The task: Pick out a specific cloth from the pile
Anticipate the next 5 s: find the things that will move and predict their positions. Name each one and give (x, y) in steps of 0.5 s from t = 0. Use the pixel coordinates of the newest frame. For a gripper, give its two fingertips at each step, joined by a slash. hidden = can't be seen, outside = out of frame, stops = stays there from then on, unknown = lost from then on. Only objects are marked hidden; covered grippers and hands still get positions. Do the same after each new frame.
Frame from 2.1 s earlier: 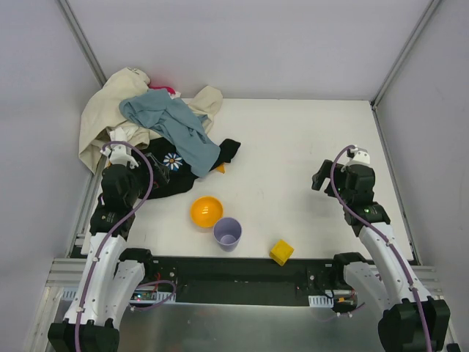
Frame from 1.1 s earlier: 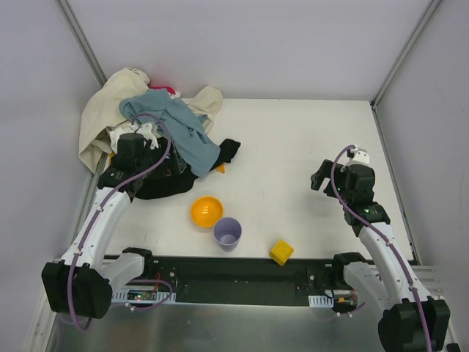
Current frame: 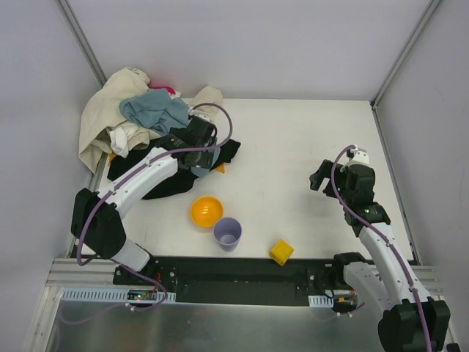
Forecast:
black cloth with flower print: (163, 168) (163, 168) (163, 168) (163, 168) (161, 167) (157, 165) (152, 161) (145, 167) stops
grey-blue cloth: (174, 128) (174, 128) (174, 128) (174, 128) (171, 126) (166, 121) (166, 118) (161, 118) stops
robot's left gripper: (179, 154)/(205, 160) (207, 143)/(229, 154) (217, 142)/(236, 153) (222, 148)/(224, 149) (219, 147)/(219, 147) (195, 117)/(195, 117) (140, 115)/(140, 115) (117, 142)/(117, 142) (121, 143)/(121, 143) stops
robot's right gripper: (313, 177)/(337, 178) (312, 177)/(336, 179) (312, 181)/(335, 183) (311, 182)/(335, 184) (311, 182)/(334, 184) (307, 184)/(330, 186) (300, 181)/(321, 183) (272, 175)/(292, 174) (228, 168)/(245, 167) (211, 165)/(222, 167) (198, 163)/(206, 165)

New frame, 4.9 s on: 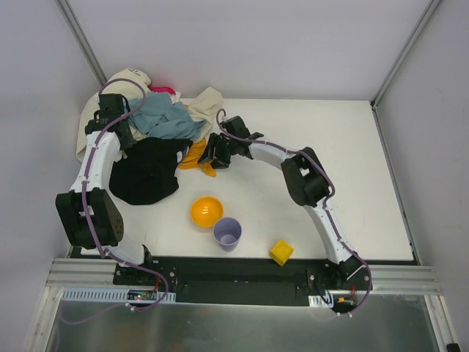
orange cloth: (191, 147) (188, 146) (188, 146) (191, 143) (193, 135) (203, 129) (210, 151) (215, 155) stops
black cloth with flower print: (146, 169) (146, 169) (146, 169) (148, 167) (153, 162) (156, 162) (153, 173) stops
grey-blue cloth: (161, 118) (161, 118) (161, 118) (161, 117) (159, 113) (161, 111) (175, 126) stops
cream cloth: (133, 114) (133, 114) (133, 114) (134, 113) (134, 111) (137, 110) (146, 115) (144, 116) stops
pink cloth: (161, 92) (161, 92) (161, 92) (161, 92) (162, 92) (166, 91) (173, 95) stops
robot's left gripper: (124, 144)/(124, 144) (125, 144)/(125, 144) (126, 144)/(126, 144) (125, 144)/(125, 144) (122, 144)/(122, 144) (119, 145)/(119, 145) (119, 145)/(119, 145) (105, 145)/(131, 136) (118, 130)/(145, 123) (176, 130)/(202, 133) (210, 127)/(232, 138)
robot's right gripper: (199, 163)/(208, 165) (190, 157)/(196, 159) (193, 158)/(193, 158) (204, 151)/(204, 151) (205, 126)/(205, 126) (236, 105)/(236, 105) (243, 152)/(260, 151) (251, 150)/(272, 146) (257, 159)/(277, 156) (272, 166)/(292, 166) (277, 175)/(295, 176)

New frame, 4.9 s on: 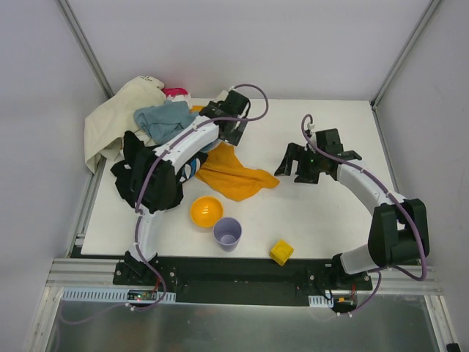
black cloth with flower print: (154, 175) (154, 175) (154, 175) (154, 175) (151, 176) (146, 184) (145, 188) stops
grey-blue cloth: (176, 127) (175, 127) (174, 126) (169, 125) (146, 136) (135, 153) (134, 163) stops
cream cloth: (142, 117) (142, 117) (142, 116) (141, 115) (135, 114) (137, 117) (134, 122) stops
robot's left gripper: (209, 127)/(230, 137) (210, 130)/(228, 142) (211, 133)/(214, 134) (200, 122)/(200, 122) (144, 99)/(144, 99) (111, 154)/(111, 154) (115, 158)/(115, 158) (118, 158)/(118, 158) stops
robot's right gripper: (277, 175)/(295, 176) (277, 175)/(295, 176) (276, 175)/(294, 176) (275, 175)/(293, 176) (275, 175)/(293, 176) (269, 174)/(286, 174) (251, 171)/(269, 168) (229, 157)/(247, 151) (210, 163)/(228, 155) (204, 172)/(221, 164) (205, 175)/(220, 166)

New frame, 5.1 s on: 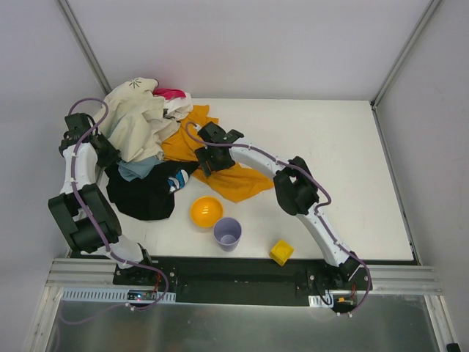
orange cloth: (209, 155) (209, 153) (208, 151) (209, 143) (223, 139) (237, 161) (240, 169) (243, 170) (248, 170) (251, 167) (263, 153)
black cloth with flower print: (145, 188) (145, 188) (146, 188) (149, 192) (149, 199) (149, 201) (149, 201) (149, 201) (149, 201) (150, 202) (150, 205)
grey-blue cloth: (137, 163) (137, 163) (137, 163) (139, 165) (140, 169) (138, 168) (136, 165) (139, 159) (142, 155) (144, 157) (137, 165)
cream cloth: (134, 122) (134, 122) (135, 123) (140, 124) (147, 130) (154, 132) (157, 136) (153, 136) (160, 141) (161, 142) (164, 145)
pink cloth: (168, 95) (168, 95) (170, 96) (181, 99) (199, 107) (205, 110) (205, 111) (205, 111) (205, 111) (200, 110) (180, 109)
white cloth: (175, 108) (175, 108) (178, 108) (188, 111) (198, 118) (213, 125) (216, 126) (218, 127) (218, 127) (214, 126) (197, 124)
robot's left gripper: (120, 157)/(120, 157) (121, 157)/(121, 157) (120, 157)/(120, 157) (122, 158)/(122, 158) (123, 158)/(123, 158) (116, 155)/(125, 148) (138, 120)/(160, 114) (221, 125)/(235, 128) (227, 143)/(233, 144) (197, 133)/(202, 133) (164, 133)/(168, 131)
robot's right gripper: (209, 174)/(222, 166) (222, 167)/(222, 167) (218, 161)/(218, 161) (216, 129)/(216, 129) (229, 112)/(229, 112) (254, 153)/(254, 153) (257, 169)/(257, 169) (259, 172)/(259, 172) (262, 173)/(262, 173) (264, 169)/(264, 169) (273, 138)/(273, 138)

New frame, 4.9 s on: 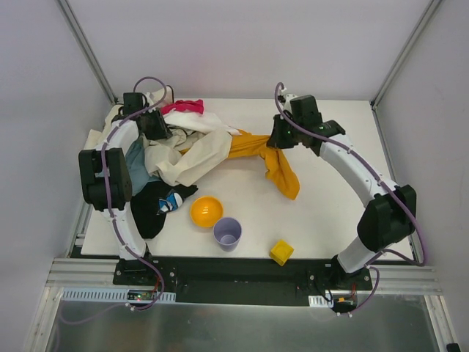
orange cloth: (260, 155) (279, 138) (307, 147) (303, 145) (306, 144) (339, 133) (345, 150) (337, 162) stops
pink cloth: (181, 109) (174, 110) stops
robot's left gripper: (167, 132)/(170, 131) (159, 135)/(163, 133) (160, 134)/(165, 132) (155, 115)/(172, 108) (180, 116)/(195, 114) (186, 130)/(201, 127) (189, 138)/(204, 135) (193, 139)/(208, 138) (189, 136)/(205, 138) (187, 141)/(203, 143) (168, 149)/(191, 149)
robot's right gripper: (271, 141)/(271, 141) (295, 108)/(295, 108) (325, 87)/(325, 87) (330, 86)/(330, 86) (334, 86)/(334, 86) (383, 72)/(383, 72) (362, 106)/(362, 106) (339, 150)/(339, 150) (327, 161)/(335, 161) (316, 142)/(340, 144) (311, 152)/(335, 152)

